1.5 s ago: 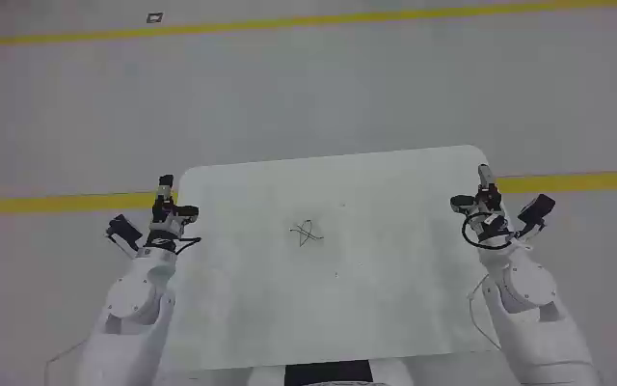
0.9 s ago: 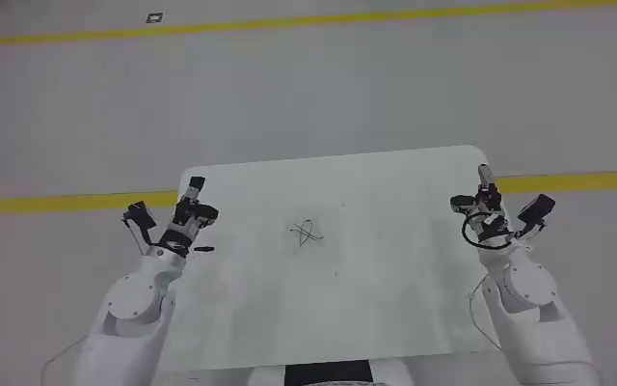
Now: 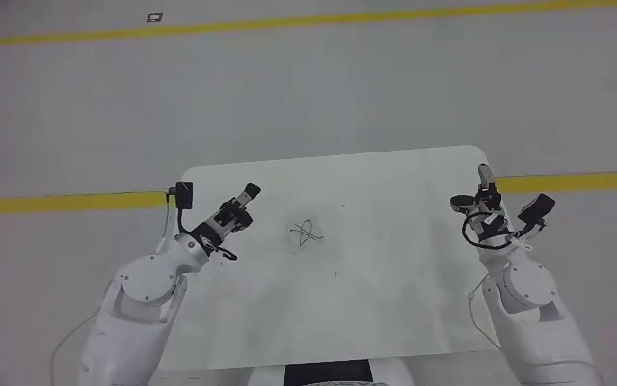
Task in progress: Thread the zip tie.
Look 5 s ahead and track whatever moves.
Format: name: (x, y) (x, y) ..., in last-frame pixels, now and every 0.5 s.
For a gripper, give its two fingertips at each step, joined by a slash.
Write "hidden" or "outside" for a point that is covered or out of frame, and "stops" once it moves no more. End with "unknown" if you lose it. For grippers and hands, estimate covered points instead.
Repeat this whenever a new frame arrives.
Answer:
robot's left gripper: (243, 213)/(255, 187) (265, 222)/(294, 201) (265, 222)/(294, 201) (265, 222)/(294, 201) (269, 223)/(304, 208) (266, 226)/(307, 216) (266, 217)/(314, 220) (275, 216)/(323, 225) stops

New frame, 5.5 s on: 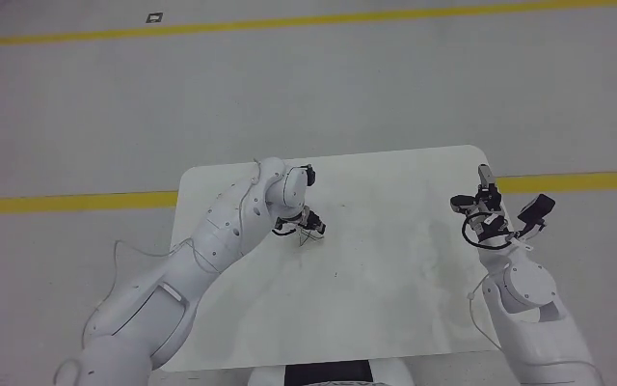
robot's left gripper: (277, 218)/(325, 229) (279, 217)/(327, 228) (292, 226)/(315, 231) (299, 232)/(312, 236) (300, 233)/(311, 236) (304, 232)/(312, 234) (307, 233)/(310, 233) (308, 228)/(309, 228) (309, 229)/(309, 229) (303, 230)/(315, 234) (307, 234)/(310, 235)

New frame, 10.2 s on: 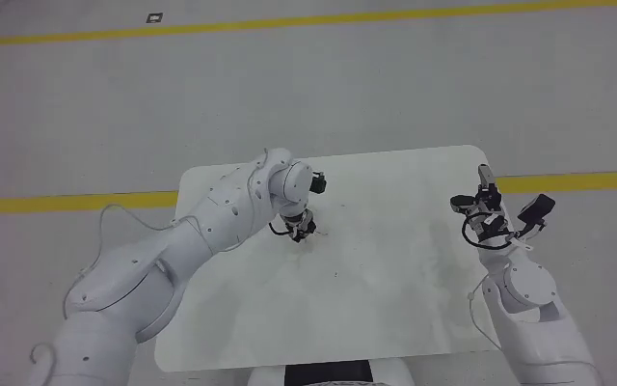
black zip tie: (301, 230) (296, 234) (291, 232) (284, 234) (282, 242) (279, 245) (269, 245) (259, 244) (256, 245) (264, 246) (266, 245)
robot's left gripper: (304, 234)/(304, 235) (298, 241)/(298, 241) (291, 236)/(291, 237) (283, 240)/(284, 240) (277, 250)/(277, 251) (277, 252)/(277, 252) (259, 246)/(259, 247) (244, 250)/(245, 251) (247, 252)/(247, 253) (257, 254)/(257, 255) (265, 254)/(265, 255)

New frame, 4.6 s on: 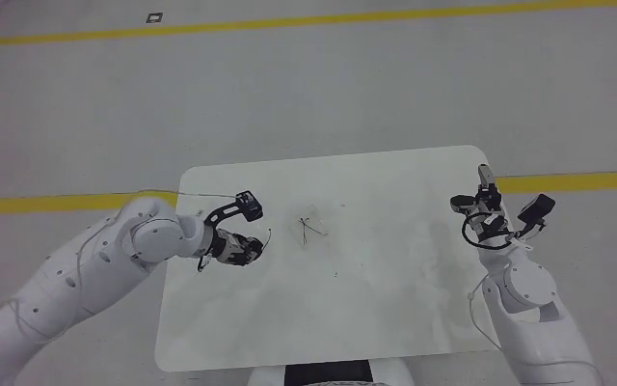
robot's right gripper: (485, 163)/(458, 197) (485, 163)/(458, 197) (485, 163)/(458, 197) (485, 163)/(458, 197) (406, 176)/(407, 207) (392, 179)/(396, 207) (344, 191)/(359, 215) (325, 200)/(344, 221) (309, 213)/(331, 232) (289, 218)/(308, 236) (283, 220)/(300, 236)

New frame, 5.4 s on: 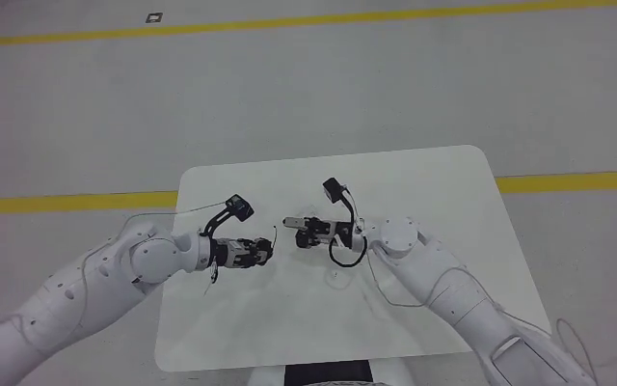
black zip tie: (274, 243) (280, 246) (282, 247) (282, 247) (282, 247) (282, 247) (282, 246) (280, 242) (278, 235) (281, 231) (285, 224)
robot's left gripper: (271, 252)/(272, 253) (280, 256)/(281, 256) (280, 256)/(280, 256) (280, 256)/(280, 256) (280, 256)/(280, 256) (280, 256)/(280, 256) (280, 256)/(280, 256) (280, 256)/(281, 256) (264, 244)/(289, 270) (262, 243)/(288, 271) (251, 223)/(279, 263)
robot's right gripper: (285, 221)/(298, 237) (285, 219)/(292, 237) (284, 219)/(290, 239) (282, 217)/(286, 236) (277, 219)/(281, 231) (280, 222)/(281, 229) (281, 228)/(282, 228) (284, 223)/(284, 224) (288, 215)/(288, 216) (289, 215)/(289, 216) (298, 207)/(298, 208)

